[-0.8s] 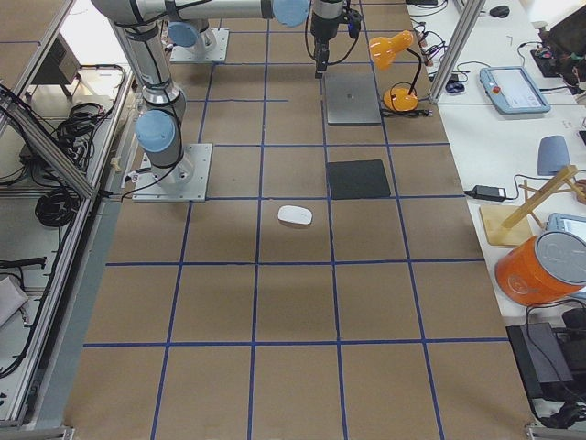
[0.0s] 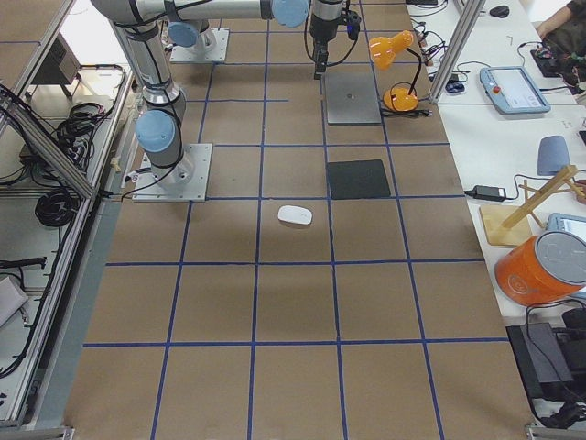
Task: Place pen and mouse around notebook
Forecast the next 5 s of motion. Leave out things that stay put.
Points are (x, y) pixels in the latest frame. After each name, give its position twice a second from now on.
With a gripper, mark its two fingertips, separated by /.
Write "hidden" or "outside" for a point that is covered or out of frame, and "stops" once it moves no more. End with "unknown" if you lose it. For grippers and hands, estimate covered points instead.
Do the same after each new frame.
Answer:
white computer mouse: (295, 214) (295, 214) (295, 214) (295, 214) (295, 214) (295, 214) (295, 215) (295, 216) (295, 216) (312, 206) (336, 189)
right gripper: (317, 79)/(320, 73) (318, 81)/(320, 75) (314, 118)/(318, 111) (310, 157)/(315, 150) (304, 182)/(309, 173) (298, 206)/(303, 196) (294, 222)/(298, 212) (293, 223)/(297, 212) (293, 224)/(297, 213) (310, 213)/(314, 202) (335, 196)/(339, 185)
left gripper: outside outside outside outside outside outside (289, 9)/(290, 15) (293, 13)/(293, 18) (296, 16)/(297, 21) (298, 17)/(299, 21) (301, 18)/(303, 23)

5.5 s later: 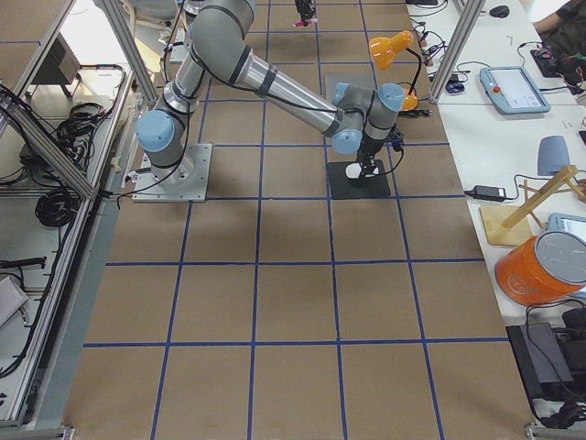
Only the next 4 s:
pink pen: (306, 22) (307, 49) (300, 73) (292, 96) (292, 102) stops
right gripper: (363, 177)/(366, 167) (363, 179)/(367, 168) (353, 146)/(358, 136) (342, 110)/(348, 102) (333, 85)/(338, 78) stops
left gripper: (304, 20)/(307, 25) (305, 49)/(309, 51) (296, 72)/(306, 74) (287, 94)/(301, 97) (287, 72)/(306, 80) outside outside outside outside

